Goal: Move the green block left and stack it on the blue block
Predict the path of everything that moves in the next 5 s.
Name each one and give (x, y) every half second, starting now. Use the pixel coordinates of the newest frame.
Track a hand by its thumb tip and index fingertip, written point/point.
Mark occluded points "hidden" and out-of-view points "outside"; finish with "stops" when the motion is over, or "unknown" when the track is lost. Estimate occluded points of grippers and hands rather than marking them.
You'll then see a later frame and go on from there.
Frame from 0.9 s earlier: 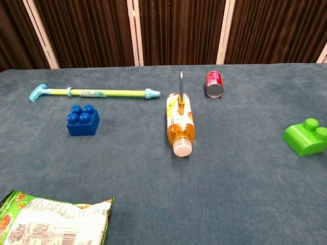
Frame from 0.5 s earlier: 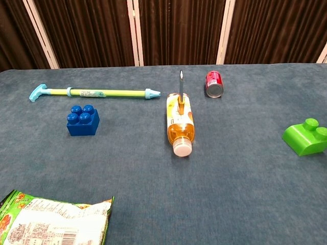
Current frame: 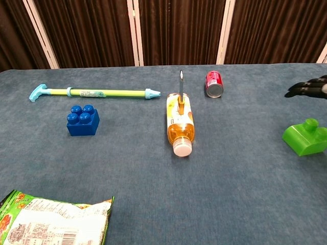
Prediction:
green toy block: (306, 138) (306, 138) (303, 136) (284, 152) (220, 176) (151, 176) (124, 175) (120, 172) (118, 172) stops
right robot hand: (326, 120)/(285, 96) (326, 138)/(275, 108) (318, 144)/(282, 120) (303, 161)/(263, 143) (243, 179)/(192, 175) (173, 175)/(120, 184) (145, 173)/(93, 188) (144, 162)/(90, 179) (167, 122)/(88, 132) outside outside

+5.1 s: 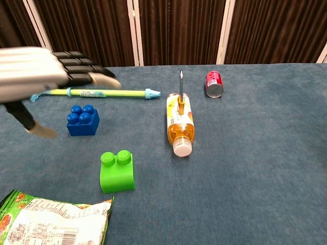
green toy block: (117, 172) (117, 172) (117, 172) (117, 170) (96, 136) (67, 100) (60, 93) (69, 103) (74, 107) (76, 110) (77, 111)
left robot hand: (55, 135)/(120, 86) (73, 158)/(140, 126) (90, 179)/(150, 161) (101, 187)/(143, 171) (88, 157)/(119, 134) (69, 119)/(87, 93) (67, 106)/(76, 83) (76, 116)/(84, 93) (80, 120)/(88, 97) (82, 123)/(90, 101) (81, 124)/(91, 98)

